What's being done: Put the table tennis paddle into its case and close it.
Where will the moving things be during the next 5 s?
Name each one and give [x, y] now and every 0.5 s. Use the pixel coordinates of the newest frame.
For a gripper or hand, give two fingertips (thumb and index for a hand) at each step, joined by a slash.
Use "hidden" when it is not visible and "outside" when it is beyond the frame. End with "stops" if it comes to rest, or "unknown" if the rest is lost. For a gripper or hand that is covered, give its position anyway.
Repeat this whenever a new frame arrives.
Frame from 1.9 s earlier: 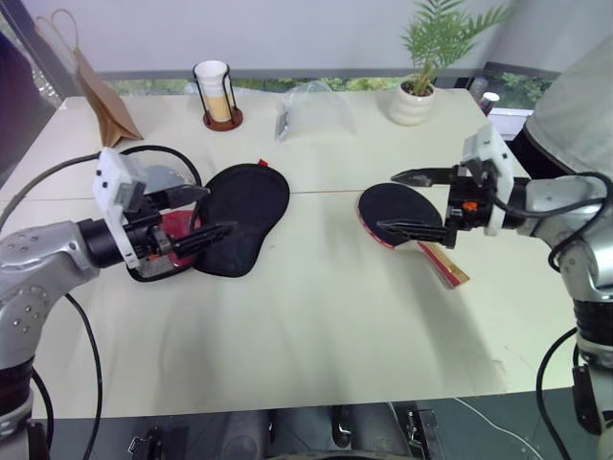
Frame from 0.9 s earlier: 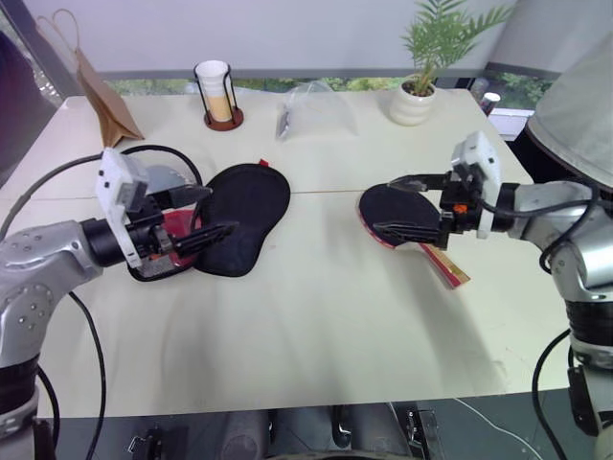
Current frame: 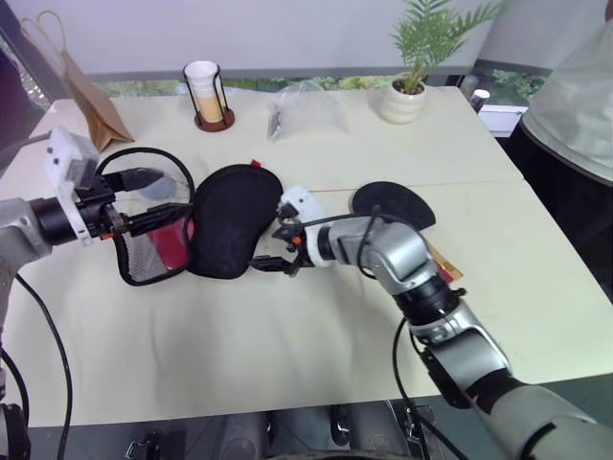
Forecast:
black and red paddle case: [192, 217] [181, 220] [164, 225] [202, 228] [241, 237] [264, 240] stops
table tennis paddle: [400, 221] [390, 220] [382, 218] [399, 221] [399, 221] [399, 221] [403, 220] [403, 218] [401, 219] [389, 187] [343, 185]
blue plush zipper charm: [153, 185] [143, 189] [128, 193] [159, 183] [190, 190] [208, 194] stops
left gripper: [164, 173]/[193, 207] [159, 180]/[191, 216] [134, 221]/[152, 265] [144, 215]/[162, 259] [158, 215]/[175, 259] [168, 216]/[185, 260] [178, 218]/[194, 260] [193, 214]/[208, 257] [200, 211]/[215, 254] [207, 207]/[221, 248] [208, 202]/[221, 243]
right gripper: [271, 235]/[249, 263] [238, 235]/[223, 263] [218, 243]/[216, 249] [279, 240]/[277, 245] [318, 242]/[316, 248] [342, 242]/[340, 248] [369, 210]/[357, 228] [420, 220]/[395, 242] [439, 245]/[419, 258] [425, 221]/[412, 229] [386, 209]/[370, 218]
hand on the left: outside outside [512, 93]/[510, 103] [567, 125]/[559, 123] [575, 136]/[563, 138] [578, 139]/[565, 143] [580, 138]/[566, 141] [571, 139]/[558, 143] [566, 141]/[552, 146] [566, 137]/[553, 141] [565, 134]/[552, 138]
hand on the right: outside outside outside outside outside outside outside [588, 225]/[579, 237] [596, 220]/[581, 233] [605, 210]/[589, 220] [601, 203]/[586, 211]

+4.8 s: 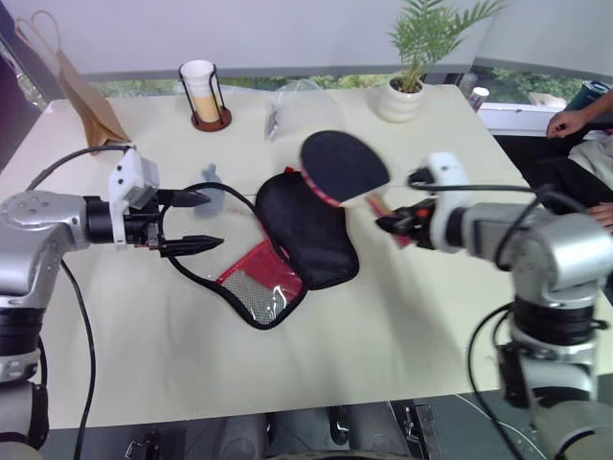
black and red paddle case: [265, 242] [266, 242] [267, 242] [273, 239] [286, 232] [299, 226] [308, 223] [313, 224] [308, 225] [301, 225] [304, 244]
table tennis paddle: [351, 178] [331, 196] [312, 213] [308, 217] [311, 217] [314, 217] [315, 217] [312, 217] [307, 217] [299, 221] [300, 239]
blue plush zipper charm: [210, 195] [211, 194] [213, 194] [212, 194] [216, 193] [220, 193] [221, 193] [218, 195] [215, 196] [214, 196] [224, 203]
left gripper: [212, 199]/[225, 241] [203, 207]/[215, 248] [193, 214]/[204, 255] [185, 200]/[199, 240] [209, 184]/[224, 225] [232, 169]/[248, 209] [269, 168]/[285, 207] [293, 170]/[311, 208] [254, 172]/[275, 209] [235, 172]/[260, 208] [233, 170]/[259, 205]
right gripper: [387, 215]/[374, 222] [385, 201]/[363, 213] [383, 187]/[351, 203] [388, 190]/[359, 219] [389, 192]/[365, 227] [390, 194]/[370, 235] [387, 201]/[364, 234] [374, 225]/[349, 241] [349, 246]/[337, 255] [332, 254]/[329, 259] [335, 274]/[333, 280]
hand on the left: [565, 133]/[552, 137] [566, 136]/[553, 140] [567, 139]/[553, 143] [566, 139]/[552, 142] [570, 141]/[556, 145] [574, 144]/[560, 147] [558, 150]/[545, 154] [531, 156]/[518, 163] [527, 153]/[514, 159] stops
hand on the right: [601, 203]/[586, 211] outside outside outside outside outside outside [607, 215]/[589, 223] [600, 207]/[577, 218] [596, 201]/[571, 213] [598, 203]/[573, 214]

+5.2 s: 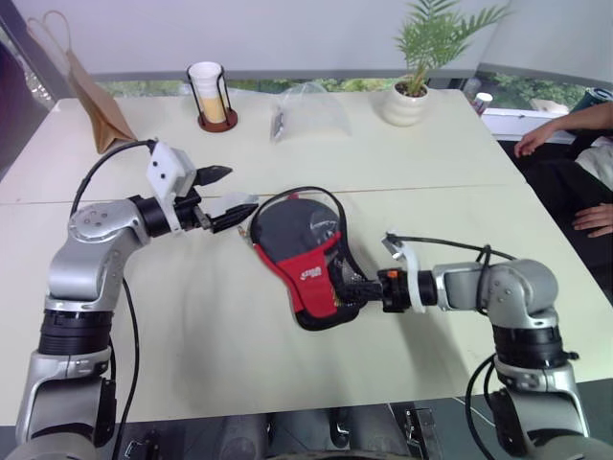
black and red paddle case: [308, 257] [313, 270] [317, 284] [319, 289] stops
table tennis paddle: [304, 249] [309, 259] [315, 269] [317, 273] stops
blue plush zipper charm: [232, 207] [235, 216] [239, 225] [240, 229] [240, 229] [240, 227] [239, 225] [265, 200] [304, 172] [347, 183] [371, 193]
left gripper: [233, 170]/[259, 205] [232, 176]/[257, 211] [230, 182]/[255, 217] [222, 195]/[243, 231] [206, 213]/[222, 251] [223, 212]/[236, 246] [240, 211]/[249, 241] [268, 195]/[273, 208] [306, 171]/[309, 179] [347, 180]/[352, 189] [371, 187]/[379, 200]
right gripper: [338, 287]/[336, 293] [342, 294]/[340, 300] [345, 302]/[343, 308] [336, 278]/[331, 295] [308, 221]/[297, 263] [304, 235]/[294, 276] [299, 249]/[290, 289] [299, 250]/[290, 289] [299, 250]/[289, 288] [301, 252]/[287, 290] [303, 253]/[287, 291]

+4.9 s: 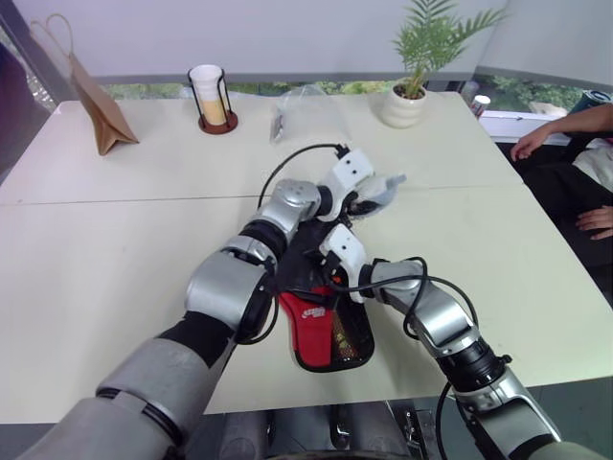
blue plush zipper charm: [374, 194] [357, 193] [361, 193] [360, 193] [359, 193] [358, 193] [364, 192] [377, 201] [391, 209] [401, 227] [411, 256]
left gripper: [375, 194]/[380, 204] [351, 161]/[373, 181] [306, 209]/[311, 245] [315, 229]/[320, 265] [321, 241]/[326, 277] [321, 241]/[326, 277] [322, 240]/[327, 277] [324, 240]/[329, 278] stops
right gripper: [303, 253]/[286, 290] [306, 253]/[291, 291] [352, 211]/[337, 244] [358, 193]/[354, 225] [357, 183]/[360, 212] [349, 187]/[354, 205] [357, 191]/[358, 199] [373, 199]/[372, 206] [389, 206]/[386, 213] [400, 225]/[396, 231] [411, 254]/[407, 260]

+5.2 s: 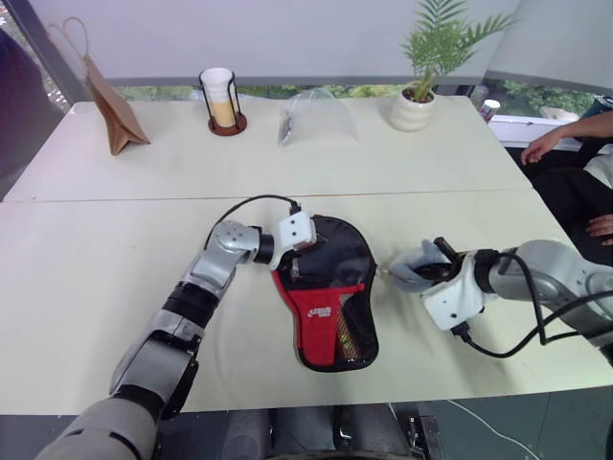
black and red paddle case: [327, 291] [335, 296] [328, 295] [334, 301] [337, 304] [338, 310] [337, 305] [334, 297] [337, 287] [349, 289] [351, 290]
table tennis paddle: [326, 276] [336, 281] [329, 280] [335, 285] [338, 287] [341, 294] [338, 289] [333, 281] [334, 272] [347, 274] [349, 275]
blue plush zipper charm: [416, 268] [426, 297] [397, 293] [416, 322] [396, 339] [415, 387] [410, 348] [403, 293] [401, 258] [420, 286] [430, 291]
left gripper: [329, 240]/[332, 279] [329, 240]/[333, 278] [325, 237]/[329, 275] [332, 241]/[335, 279] [332, 241]/[336, 279] [334, 245]/[338, 285] [332, 250]/[336, 289] [329, 254]/[333, 293] [335, 251]/[340, 289] [351, 253]/[354, 291] [352, 254]/[355, 292]
right gripper: [417, 266]/[413, 272] [427, 296]/[424, 302] [397, 293]/[394, 299] [417, 322]/[414, 328] [400, 331]/[405, 345] [417, 379]/[425, 392] [409, 338]/[418, 348] [398, 283]/[408, 291] [395, 249]/[404, 256] [420, 278]/[423, 286] [428, 288]/[431, 295]
hand on the left: [537, 159]/[524, 165] [546, 165]/[533, 170] [533, 161]/[519, 167] [542, 166]/[529, 171] [546, 165]/[532, 171] [547, 166]/[533, 172] [532, 162]/[519, 167] [514, 156]/[501, 161] [507, 151]/[494, 157] [523, 159]/[510, 165] [523, 164]/[510, 170]
hand on the right: [609, 214]/[589, 222] [611, 222]/[597, 229] [606, 214]/[584, 223] [610, 222]/[593, 230] [611, 223]/[597, 230] [611, 225]/[598, 232] [600, 217]/[583, 224] [586, 205]/[565, 215] [581, 197]/[558, 209] [599, 210]/[575, 220] [600, 215]/[575, 225]

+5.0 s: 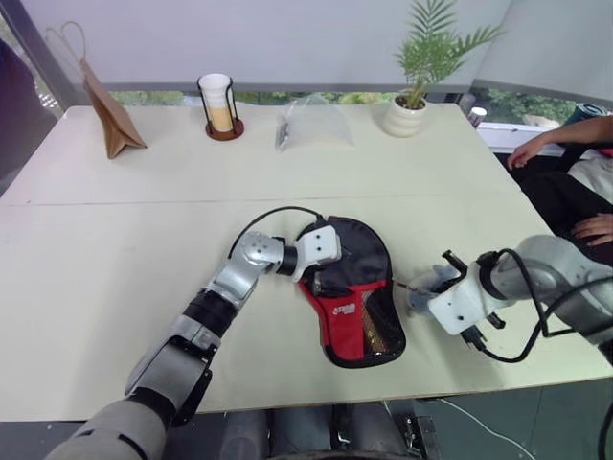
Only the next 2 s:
blue plush zipper charm: [430, 291] [430, 303] [432, 334] [439, 366] [453, 396]
right gripper: [428, 288]/[431, 295] [428, 304]/[431, 310] [432, 332]/[437, 341] [442, 360]/[450, 372] [456, 387]/[465, 399]
hand on the left: [523, 164]/[510, 170] [523, 168]/[510, 173] [538, 169]/[525, 174] stops
hand on the right: [600, 215]/[575, 225] [598, 219]/[575, 229] [608, 228]/[587, 237] stops

